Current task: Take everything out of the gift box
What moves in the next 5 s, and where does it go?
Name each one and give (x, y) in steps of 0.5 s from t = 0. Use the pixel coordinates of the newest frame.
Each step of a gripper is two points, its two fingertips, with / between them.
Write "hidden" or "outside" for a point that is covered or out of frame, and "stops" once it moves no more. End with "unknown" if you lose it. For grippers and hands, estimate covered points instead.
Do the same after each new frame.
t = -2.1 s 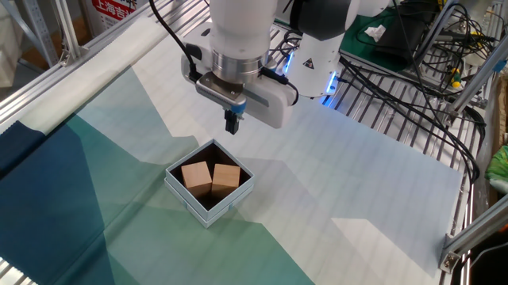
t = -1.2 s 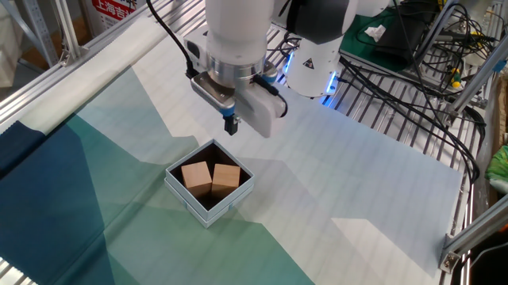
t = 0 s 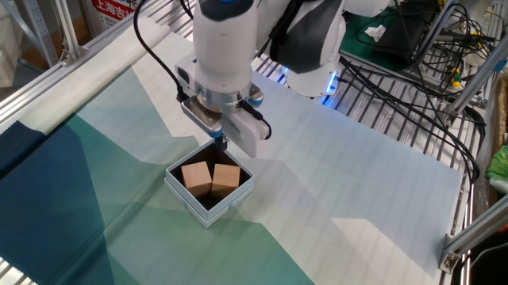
gripper: (221, 147)/(221, 147) (219, 154)/(219, 154) (218, 167)/(218, 167) (228, 166)/(228, 166) (229, 165)/(229, 165) (229, 165)/(229, 165) (229, 164)/(229, 164) (231, 164)/(231, 164) (231, 168)/(231, 168) (231, 172)/(231, 172) (230, 174)/(230, 174)

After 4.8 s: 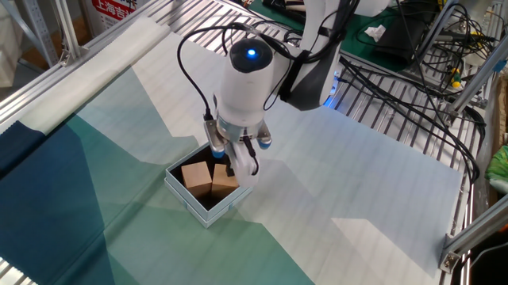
gripper: (230, 173)/(230, 173) (229, 174)/(229, 174) (227, 174)/(227, 174) (227, 174)/(227, 174) (227, 174)/(227, 174) (224, 160)/(230, 189) (223, 161)/(228, 190) (222, 163)/(227, 192) (223, 165)/(227, 194) stops

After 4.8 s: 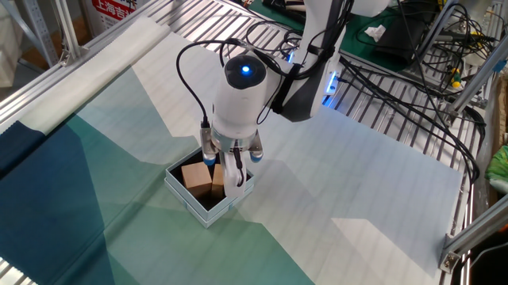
wooden cube: (225, 180) (226, 181) (226, 181) (227, 177) (228, 170) (229, 163) (229, 159) (229, 157) (228, 155) stops
gripper: (221, 168)/(226, 196) (221, 168)/(226, 196) (221, 168)/(226, 196) (223, 169)/(226, 188) (224, 161)/(228, 180) (223, 154)/(230, 173) (223, 149)/(233, 167) (222, 147)/(233, 165) (219, 143)/(234, 160) stops

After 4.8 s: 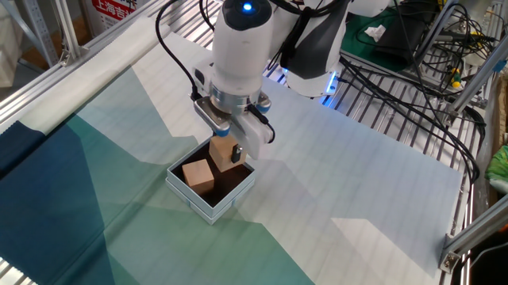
wooden cube: (227, 152) (229, 153) (230, 153) (238, 159) (256, 172) (275, 184) (274, 190) (273, 197) (273, 201) (272, 203) (268, 206)
gripper: (218, 142)/(233, 159) (217, 143)/(235, 158) (217, 143)/(236, 157) (222, 145)/(241, 159) (247, 159)/(264, 175) (265, 174)/(282, 191) (266, 182)/(282, 199) (266, 184)/(282, 201) (264, 192)/(279, 209) stops

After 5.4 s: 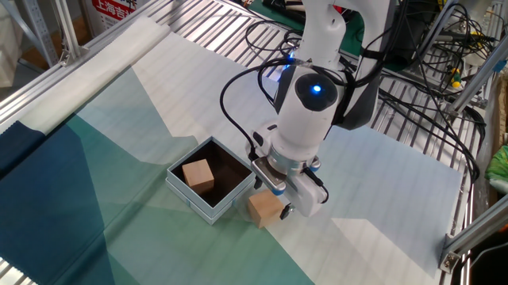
gripper: (262, 191)/(280, 211) (260, 185)/(283, 211) (262, 177)/(284, 205) (257, 169)/(279, 197) (245, 163)/(268, 191) (226, 158)/(248, 185) (214, 155)/(235, 182) (207, 154)/(228, 180) (201, 153)/(222, 178) (201, 154)/(221, 179) (198, 158)/(218, 183)

